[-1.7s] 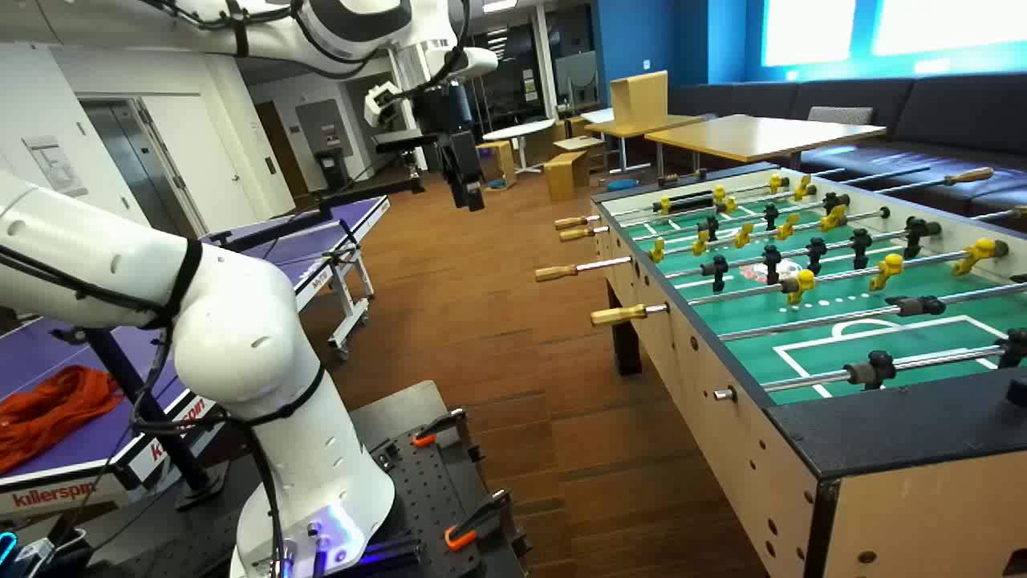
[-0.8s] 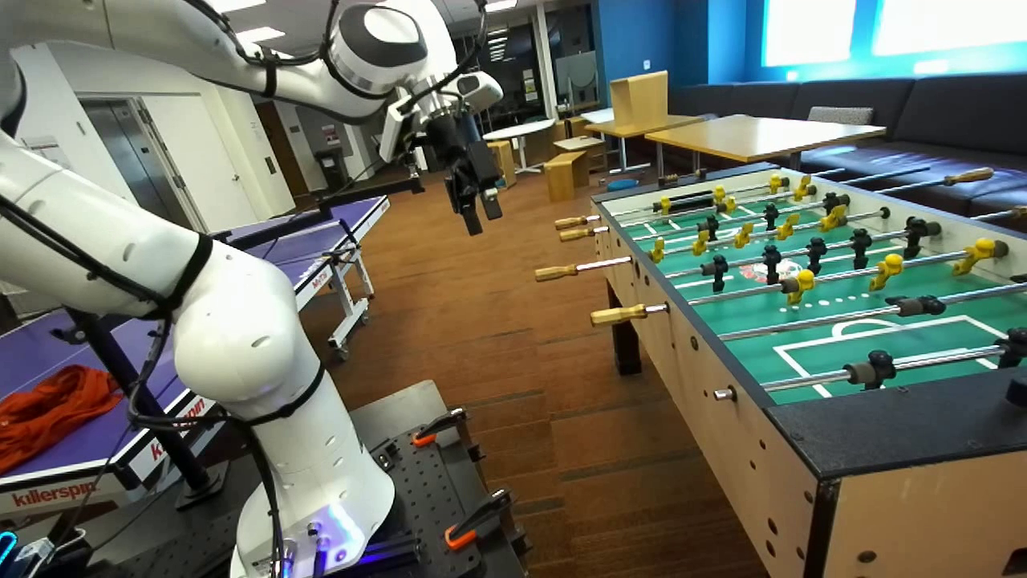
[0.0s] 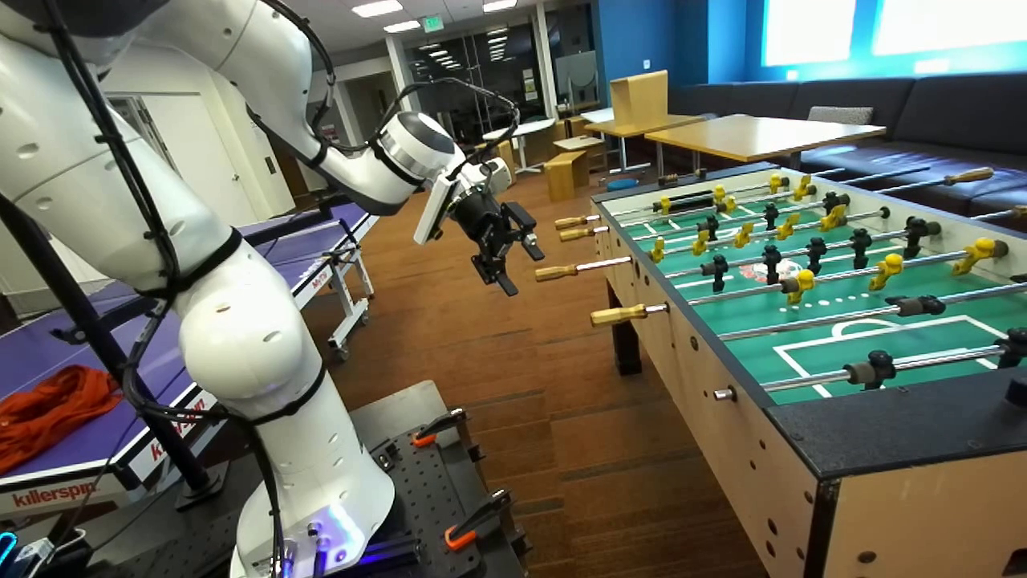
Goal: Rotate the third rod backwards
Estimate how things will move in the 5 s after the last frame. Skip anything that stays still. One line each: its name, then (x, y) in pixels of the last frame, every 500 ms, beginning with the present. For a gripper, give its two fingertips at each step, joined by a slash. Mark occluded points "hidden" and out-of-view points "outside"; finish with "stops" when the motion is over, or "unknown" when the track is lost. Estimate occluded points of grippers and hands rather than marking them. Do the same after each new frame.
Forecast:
gripper: (540, 260)/(515, 292) (547, 248)/(523, 286) (566, 252)/(550, 297) (570, 270)/(563, 313) (569, 272)/(563, 314) (569, 295)/(570, 328) (579, 309)/(588, 330) (580, 314)/(591, 331) (585, 320)/(595, 337) (586, 322)/(596, 339) (597, 312)/(606, 331)

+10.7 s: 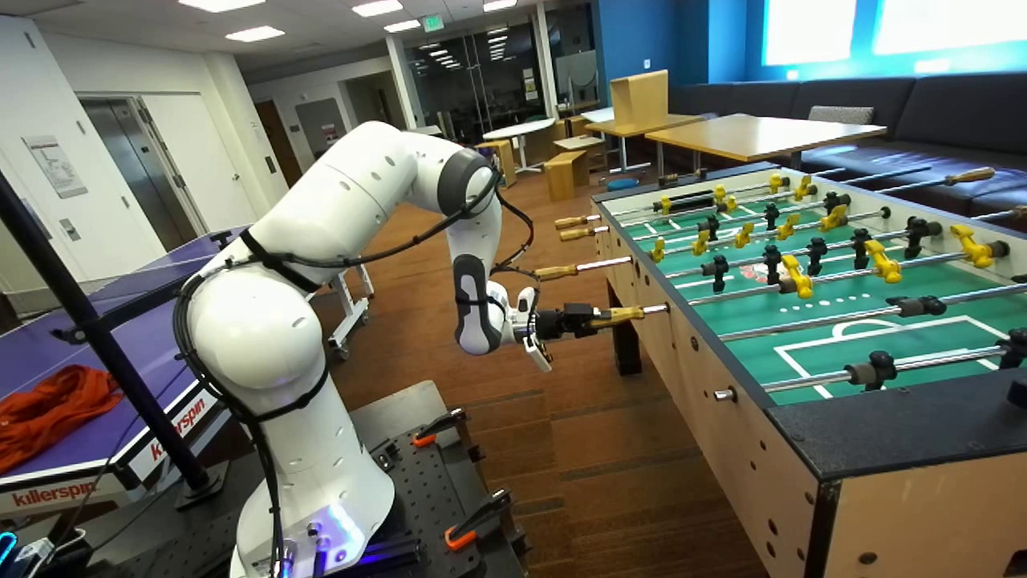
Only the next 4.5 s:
gripper: (612, 315)/(614, 323) (613, 318)/(614, 321) (613, 320)/(614, 319) (615, 323)/(615, 316) (615, 325)/(614, 314) (614, 325)/(613, 315) (596, 331)/(596, 314) (571, 331)/(573, 311) (557, 302)/(558, 284) (557, 278)/(555, 262)

